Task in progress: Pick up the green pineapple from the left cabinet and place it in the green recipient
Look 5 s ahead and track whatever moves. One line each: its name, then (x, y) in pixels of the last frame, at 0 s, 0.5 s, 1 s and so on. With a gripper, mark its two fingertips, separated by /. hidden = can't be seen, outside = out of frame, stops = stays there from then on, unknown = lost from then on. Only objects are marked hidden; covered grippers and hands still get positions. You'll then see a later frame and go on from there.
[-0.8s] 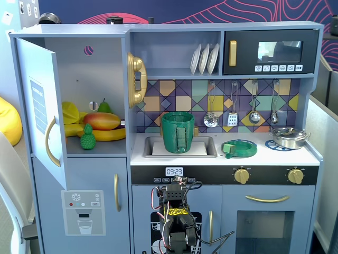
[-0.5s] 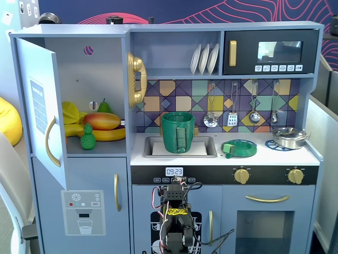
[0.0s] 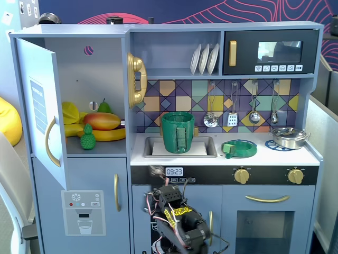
green toy pineapple: (88, 138) (88, 138) (88, 138) (88, 138) (88, 138) (89, 137) (90, 136) (105, 138) (149, 128) (173, 105) hidden
gripper: (151, 207)/(151, 207) (112, 162)/(113, 165) (110, 140)/(112, 160) (104, 134)/(106, 154) (94, 133)/(97, 152) (89, 130)/(92, 148) (88, 128)/(90, 133) (100, 131)/(103, 135) (150, 115)/(153, 119) (176, 91)/(177, 96) (182, 92)/(183, 108)

